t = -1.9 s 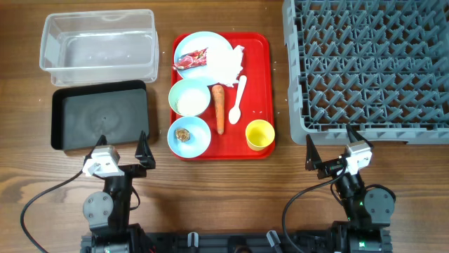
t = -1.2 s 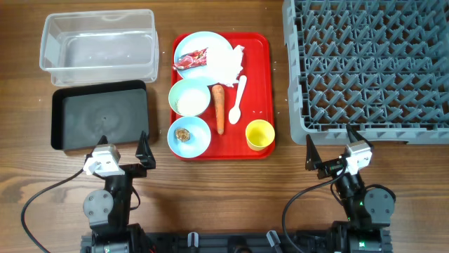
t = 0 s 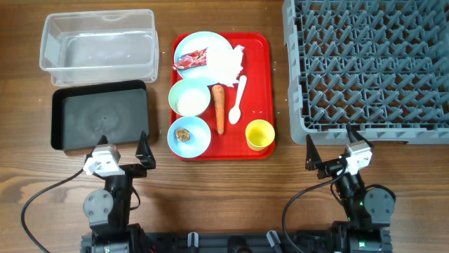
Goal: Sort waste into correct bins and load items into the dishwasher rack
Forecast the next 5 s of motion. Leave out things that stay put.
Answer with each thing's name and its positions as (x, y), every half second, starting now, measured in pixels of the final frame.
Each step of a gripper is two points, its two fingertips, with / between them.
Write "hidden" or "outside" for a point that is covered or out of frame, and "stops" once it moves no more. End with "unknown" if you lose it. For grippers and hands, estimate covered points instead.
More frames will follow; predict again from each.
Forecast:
robot's left gripper: (107, 136)/(142, 133) (107, 136)/(143, 133) (107, 136)/(142, 133) (107, 136)/(143, 133) (107, 136)/(143, 133) (120, 130)/(156, 135) (118, 102)/(155, 104) (184, 78)/(218, 85) (200, 83)/(225, 88) (193, 103)/(207, 103) (196, 99)/(211, 100)
robot's right gripper: (308, 134)/(346, 124) (308, 134)/(346, 124) (308, 134)/(346, 124) (308, 134)/(346, 124) (308, 134)/(346, 124) (317, 127)/(362, 115) (323, 102)/(372, 79) (304, 79)/(339, 70) (299, 66)/(330, 62) (299, 67)/(327, 65) (298, 68)/(327, 67)

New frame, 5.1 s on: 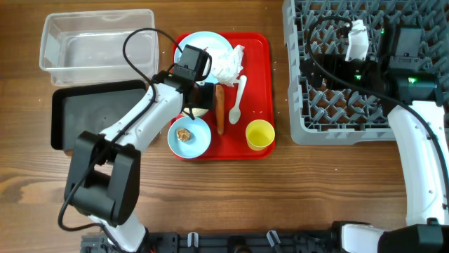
green bowl: (192, 98) (192, 97) (192, 97) (192, 96) (192, 93) (180, 96) (136, 111) (111, 112) (86, 112) (76, 100) (72, 95)
white rice: (193, 103) hidden (192, 102) (192, 101) hidden hidden (136, 117) (109, 120) (84, 123) (81, 126) (80, 127)
robot's left gripper: (196, 96)/(212, 98) (198, 105)/(210, 109) (205, 104)/(208, 105) (208, 97)/(210, 98) (208, 99)/(208, 99) (202, 96)/(202, 96) (146, 101)/(146, 101) (113, 98)/(113, 98) (85, 98)/(85, 98) (67, 88)/(67, 88) (64, 85)/(64, 85)

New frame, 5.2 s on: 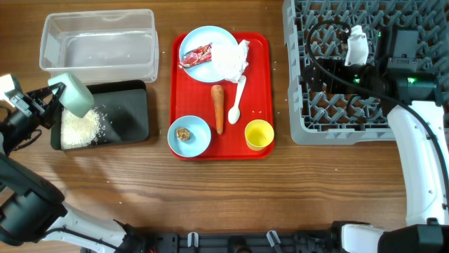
green bowl: (72, 95) (77, 94) (180, 82) (194, 90) (190, 94) stops
blue bowl: (189, 136) (189, 136) (189, 136) (189, 136) (189, 136) (189, 136) (179, 130) (154, 113) (135, 98) (136, 95) (129, 93)
brown food scrap: (182, 134) (182, 134) (182, 134) (182, 134) hidden hidden hidden hidden (132, 104) hidden hidden
robot's left gripper: (64, 85)/(64, 85) (70, 83)/(70, 83) (207, 85)/(207, 85) (204, 97)/(204, 97) (196, 97)/(218, 105) (206, 140)/(216, 143) (210, 141)/(210, 141) (202, 117)/(202, 117) (138, 88)/(138, 88) (133, 86)/(133, 86) (128, 84)/(128, 84)

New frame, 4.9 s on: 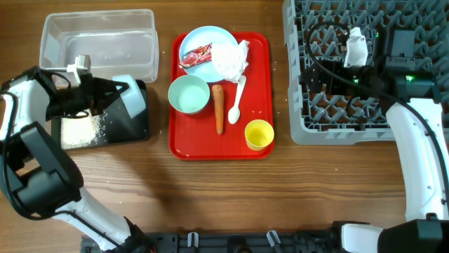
blue bowl: (130, 96) (129, 85) (129, 82) (128, 86) (125, 90) (156, 102) (194, 130) (196, 134) (197, 135) (197, 135) (191, 136)
robot's left gripper: (128, 86)/(128, 86) (125, 76)/(125, 76) (122, 72)/(122, 72) (103, 75)/(103, 75) (115, 82)/(115, 82) (188, 98)/(188, 98) (215, 139)/(215, 139) (209, 129)/(224, 137) (219, 92)/(239, 101) (214, 105)/(232, 112) (220, 111)/(225, 113)

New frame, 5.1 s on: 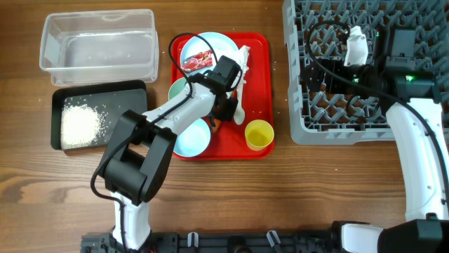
carrot: (222, 108) (213, 93) (135, 105) (129, 116) (133, 115) stops
robot's left gripper: (221, 111)/(224, 112) (210, 93)/(214, 94) (122, 109)/(126, 108) (131, 120)/(135, 118) (134, 124)/(148, 115) (131, 89)/(154, 84) (193, 65)/(219, 72) (209, 43)/(237, 51) (220, 70)/(244, 79) (229, 73)/(239, 77) (235, 73)/(236, 73)

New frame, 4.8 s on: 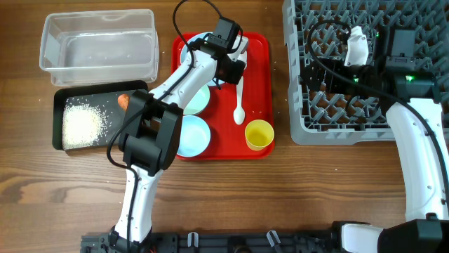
crumpled white napkin: (231, 65) (231, 59) hidden (125, 40) (121, 38) stops
red wrapper: hidden hidden (201, 63) (201, 63) (201, 63) (200, 56) (198, 45) (196, 34) (111, 57) stops
robot's left gripper: (233, 73)/(237, 75) (237, 56)/(237, 57) (154, 18)/(154, 18) (110, 37)/(143, 33) (177, 26)/(208, 37) (200, 58)/(225, 72) (211, 64)/(211, 64) (199, 37)/(199, 37) (100, 41)/(126, 36) (137, 51)/(168, 46) (198, 87)/(229, 93)

